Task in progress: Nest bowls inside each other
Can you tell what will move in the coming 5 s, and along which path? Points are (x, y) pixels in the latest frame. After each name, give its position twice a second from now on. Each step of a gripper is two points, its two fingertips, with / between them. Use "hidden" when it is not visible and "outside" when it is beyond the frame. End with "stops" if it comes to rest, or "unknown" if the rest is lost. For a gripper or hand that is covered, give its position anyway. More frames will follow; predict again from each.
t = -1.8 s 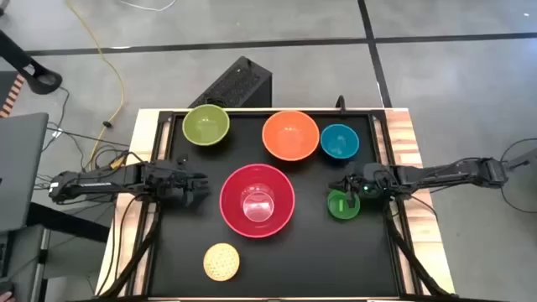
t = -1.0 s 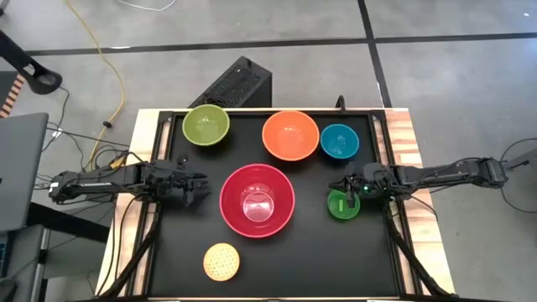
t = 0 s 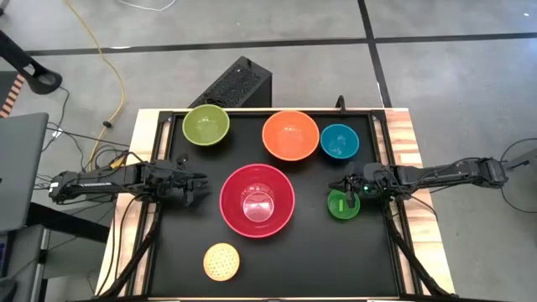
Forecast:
orange bowl: (290, 135) (290, 135) (290, 135) (290, 135) (290, 135) (290, 135) (291, 135) (287, 133) (270, 165) (257, 196) (257, 204)
left gripper: (207, 176)/(207, 182) (208, 176)/(208, 182) (210, 174)/(210, 179) (212, 166)/(212, 171) (210, 160)/(211, 165) stops
right gripper: (328, 186)/(328, 184) (328, 186)/(328, 184) (328, 185)/(328, 183) (324, 157)/(325, 154) (316, 131)/(320, 126) (305, 129)/(314, 124) (301, 131)/(309, 128) (300, 130)/(306, 128) (289, 161)/(294, 159) (275, 191)/(280, 188) (271, 197)/(277, 194)

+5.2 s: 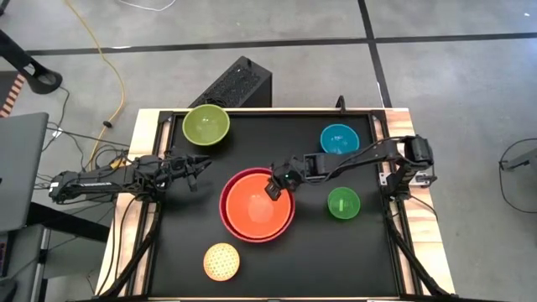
light green bowl: (206, 125) (206, 125) (206, 125) (206, 125) (206, 125) (204, 126) (207, 126) (206, 129) (207, 116) (237, 90) (258, 177)
right gripper: (271, 197)/(278, 194) (272, 191)/(282, 186) (245, 155)/(251, 149) (225, 131)/(232, 128) (222, 130)/(229, 128) (220, 131)/(226, 130) (220, 136)/(225, 134) (219, 135)/(223, 133) (222, 117)/(226, 116) (250, 91)/(254, 88) (268, 170)/(272, 167)

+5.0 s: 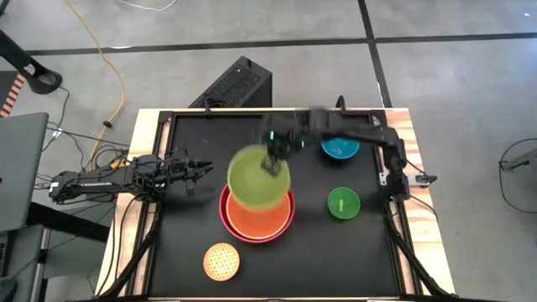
light green bowl: (258, 177) (259, 210) stops
blue bowl: (340, 141) (340, 141) (340, 141) (340, 141) (340, 141) (340, 141) (340, 141) (340, 141) (339, 141) (338, 141) (324, 137)
right gripper: (268, 170)/(272, 167) (268, 206)/(271, 203) (265, 197)/(269, 194) (266, 201)/(270, 197) (269, 199)/(274, 193) (286, 182)/(293, 174) (318, 150)/(327, 144) (337, 137)/(349, 133) (339, 140)/(348, 137) (339, 140)/(345, 138) (329, 135)/(334, 133)

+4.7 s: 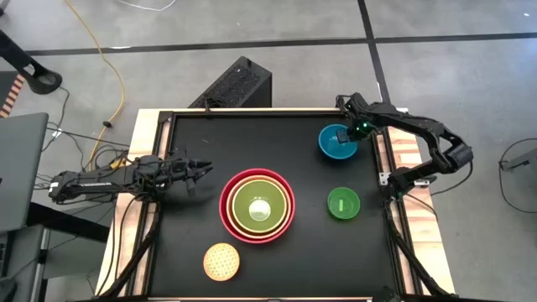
blue bowl: (337, 142) (315, 133) (278, 164) (258, 198) (257, 206) (257, 206) (256, 206) (258, 206) stops
right gripper: (339, 139)/(344, 138) (323, 132)/(327, 130) (293, 163)/(297, 161) (270, 198)/(274, 194) (264, 207)/(268, 204) (263, 208)/(268, 204) (263, 209)/(269, 204) (260, 213)/(270, 208) (250, 236)/(261, 233) (236, 253)/(245, 252) (229, 247)/(238, 243)

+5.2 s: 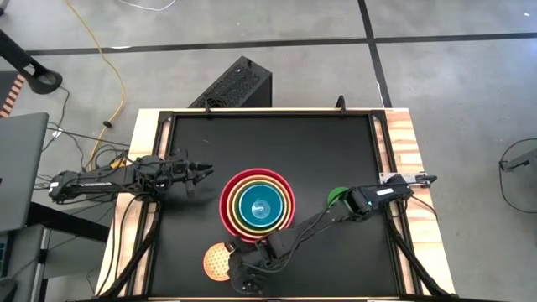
yellow perforated bowl: (222, 262) (222, 261) (223, 258) (224, 253) (243, 226) (259, 204) (261, 203) stops
right gripper: (227, 247)/(237, 242) (227, 251)/(235, 245) (228, 250)/(233, 247) (228, 242)/(233, 239) (244, 217)/(249, 214) (256, 197)/(261, 194) (256, 194)/(261, 191) (258, 190)/(263, 186) (253, 190)/(264, 183) (297, 190)/(308, 185) (320, 193)/(333, 191)

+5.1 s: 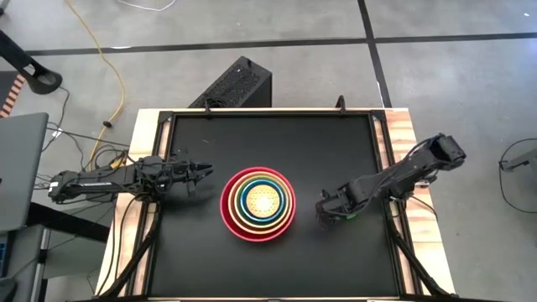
small dark green bowl: (344, 203) (344, 203) (345, 193) (297, 170) (275, 178) (260, 193) (262, 195) stops
right gripper: (323, 194)/(336, 192) (332, 197)/(337, 194) (332, 186)/(337, 183) (295, 172)/(301, 169) (275, 175)/(281, 174) (259, 184)/(264, 183) (259, 186)/(264, 185) (259, 186)/(264, 184) stops

